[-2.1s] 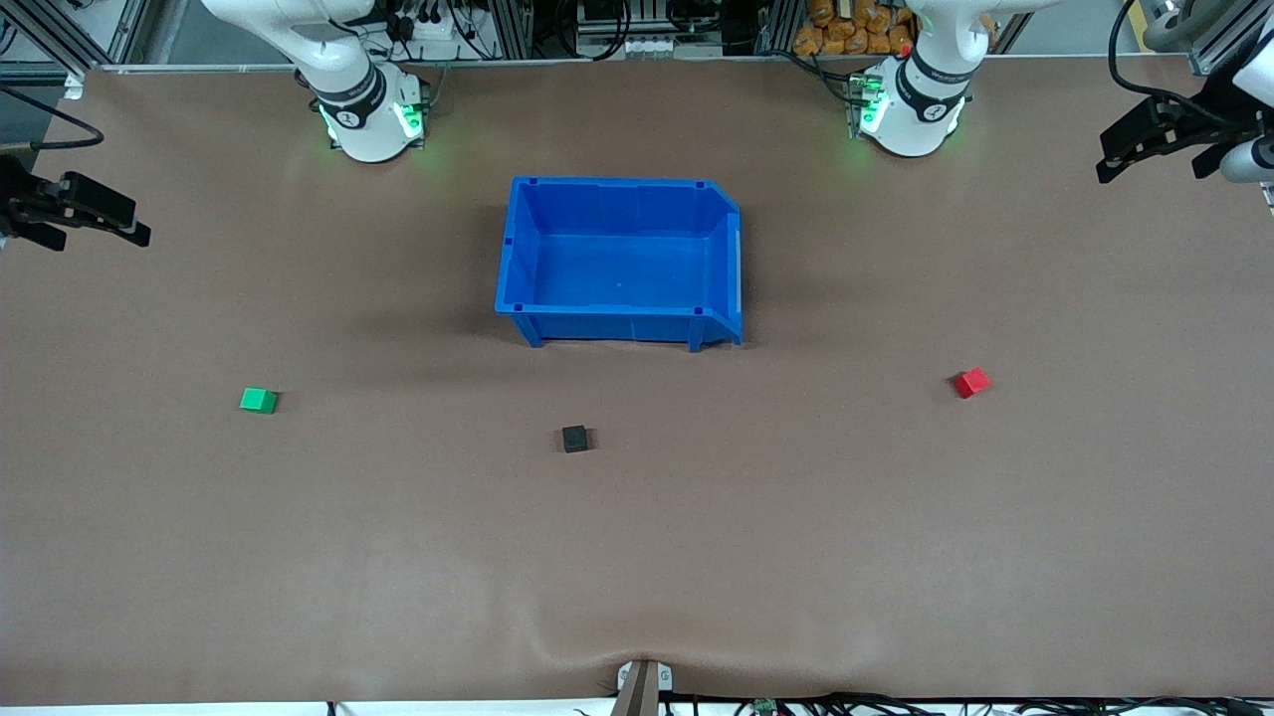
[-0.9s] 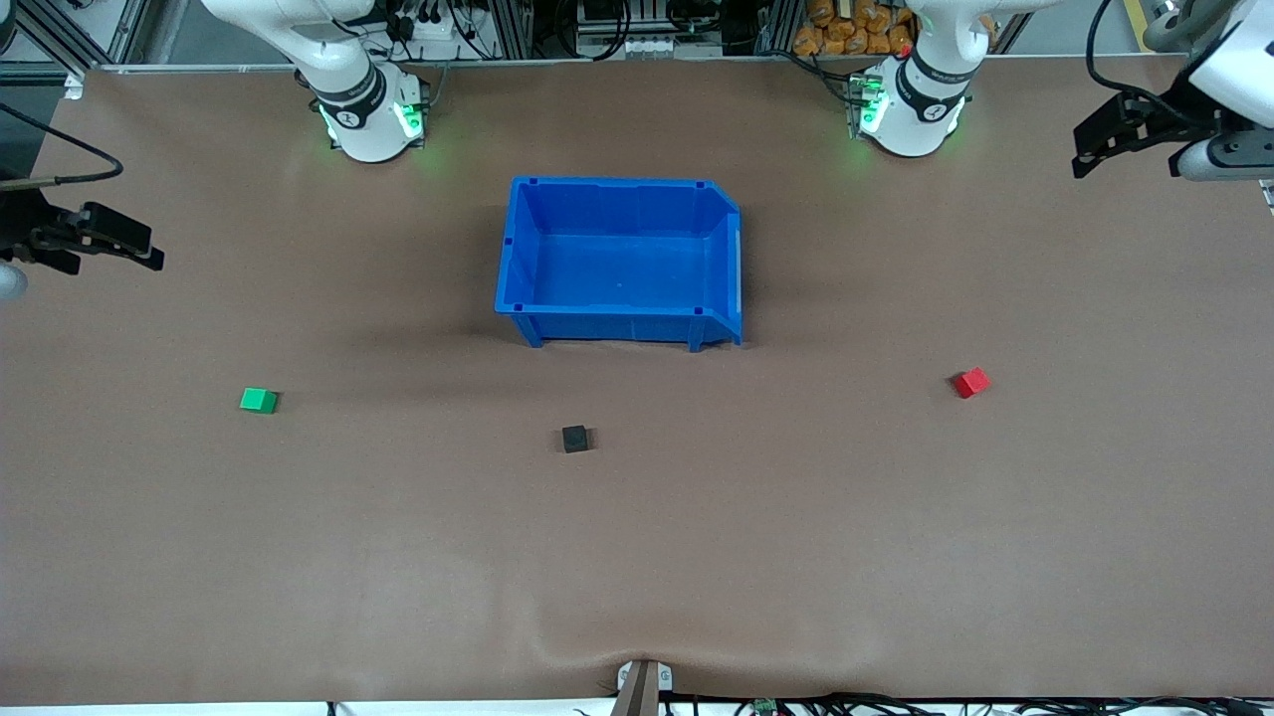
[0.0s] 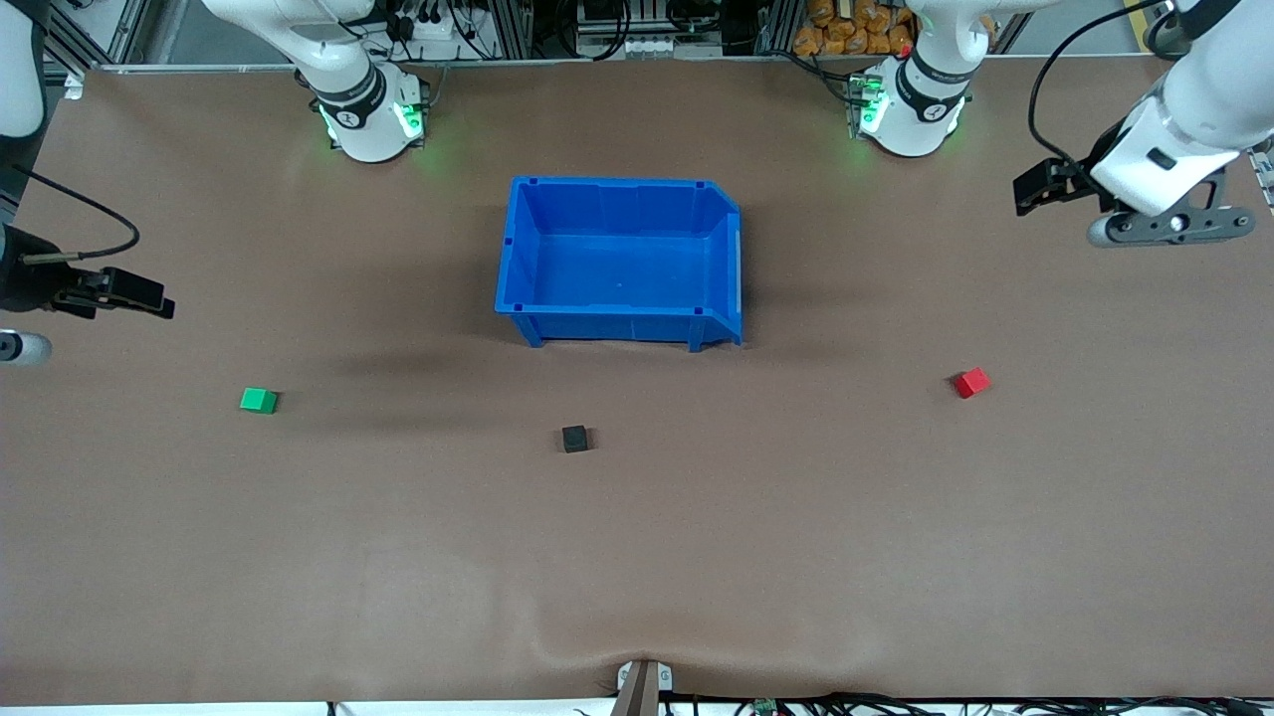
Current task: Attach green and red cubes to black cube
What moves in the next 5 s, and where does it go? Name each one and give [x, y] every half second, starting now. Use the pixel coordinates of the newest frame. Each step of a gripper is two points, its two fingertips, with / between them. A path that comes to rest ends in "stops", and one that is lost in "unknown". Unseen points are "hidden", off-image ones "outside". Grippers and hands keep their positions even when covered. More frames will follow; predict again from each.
green cube: [259, 400] [259, 400] [259, 400] [259, 400] [259, 400] [259, 400] [254, 406] [294, 431] hidden hidden hidden
red cube: [969, 382] [969, 382] [969, 382] [969, 382] [969, 382] [969, 382] [969, 382] [939, 396] [894, 418] [853, 438] [829, 436]
robot's left gripper: [1025, 215]/[1104, 210] [998, 262]/[1068, 254] [989, 305]/[1052, 295] [1000, 354]/[1051, 334] [975, 387]/[1016, 363] [965, 400]/[998, 379] [966, 399]/[989, 384] [953, 405]/[965, 390] [895, 432]/[902, 412] [857, 451]/[859, 429] [833, 448]/[834, 425]
robot's right gripper: [100, 312]/[172, 312] [128, 346]/[195, 347] [175, 384]/[234, 384] [205, 398]/[256, 401] [223, 399]/[273, 400] [234, 399]/[273, 399] [244, 403]/[266, 399] [266, 442]/[286, 428] [390, 438]/[404, 418] [472, 445]/[481, 423] [497, 456]/[502, 434]

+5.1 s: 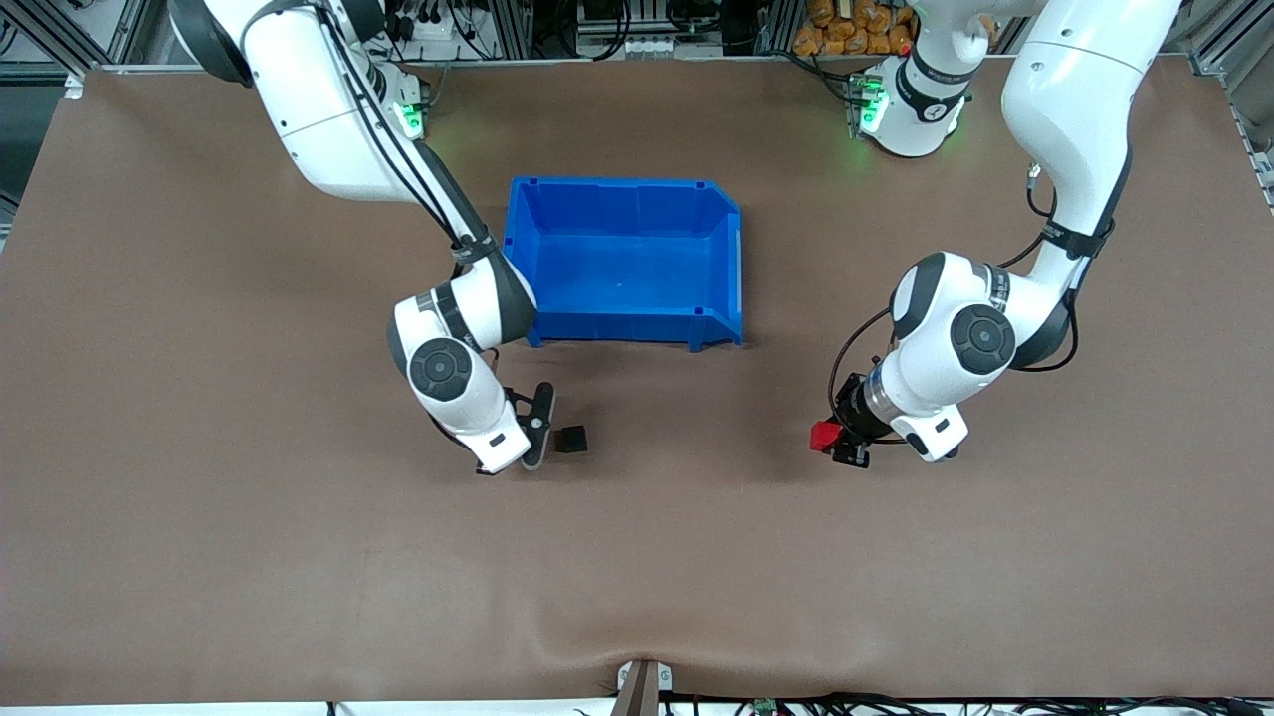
red cube: [824, 436] [838, 428] [852, 414] [851, 407] [819, 402] [729, 402] [670, 407] [639, 423] [619, 431] stops
robot's left gripper: [833, 448]/[834, 425] [847, 443]/[848, 420] [860, 423]/[862, 399] [860, 416]/[861, 392] [847, 415]/[848, 391] [732, 409]/[736, 386] [669, 418]/[674, 396] [633, 439]/[637, 418] [625, 443]/[629, 422] [621, 440]/[625, 420] [616, 442]/[618, 421]
robot's right gripper: [505, 455]/[509, 433] [535, 448]/[540, 427] [547, 447]/[550, 426] [571, 447]/[580, 406] [549, 455]/[563, 404] [409, 470]/[442, 416] [240, 489]/[292, 440] [168, 484]/[227, 441] stops

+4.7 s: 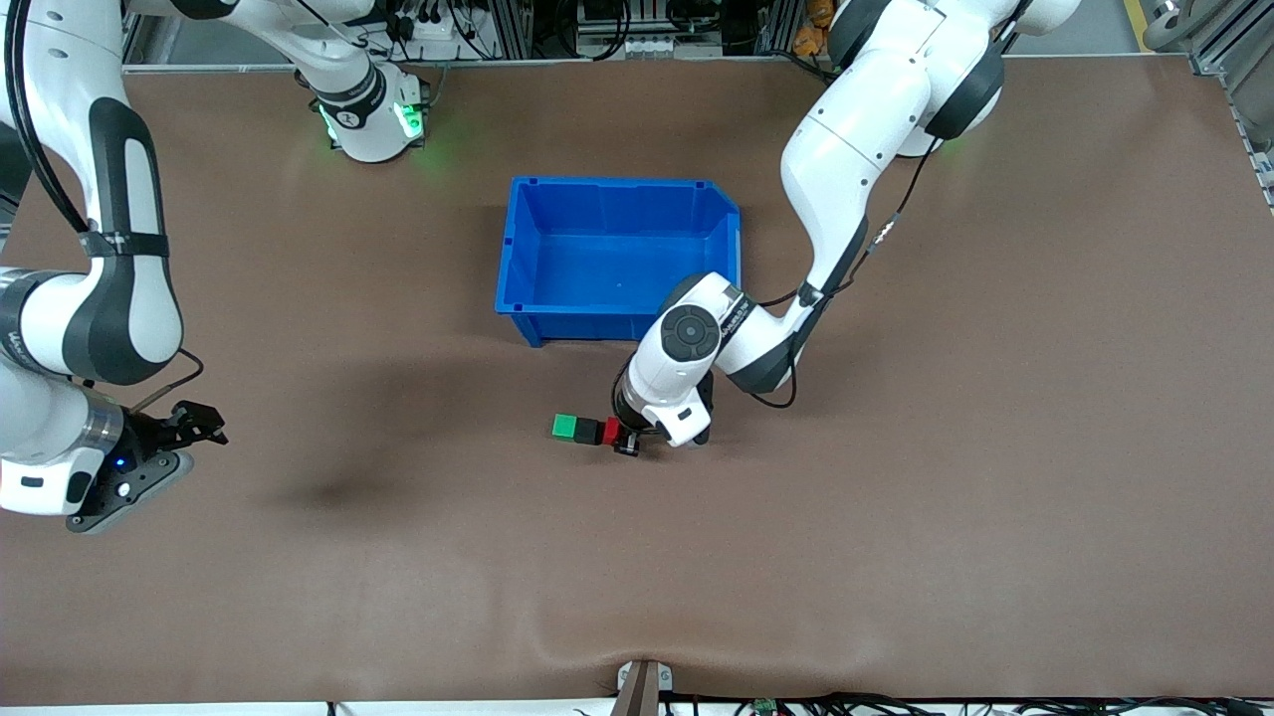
robot's left gripper: [621, 441]/[623, 420] [615, 444]/[617, 423] [614, 445]/[616, 424] [617, 459]/[622, 408] [671, 436]/[688, 376] [784, 363]/[827, 305] [962, 305]/[1033, 267] [1087, 261]/[1169, 235] [1085, 255]/[1167, 235] [1100, 218]/[1187, 206] [1099, 215]/[1188, 206]
robot's right gripper: [162, 481]/[220, 440] [161, 481]/[220, 440] [151, 473]/[216, 445] [109, 430]/[180, 415] [38, 349]/[113, 340] [47, 317]/[122, 312] [17, 275]/[98, 290] [49, 245]/[125, 260] [52, 235]/[124, 242] [24, 246]/[103, 252] [17, 253]/[98, 259]

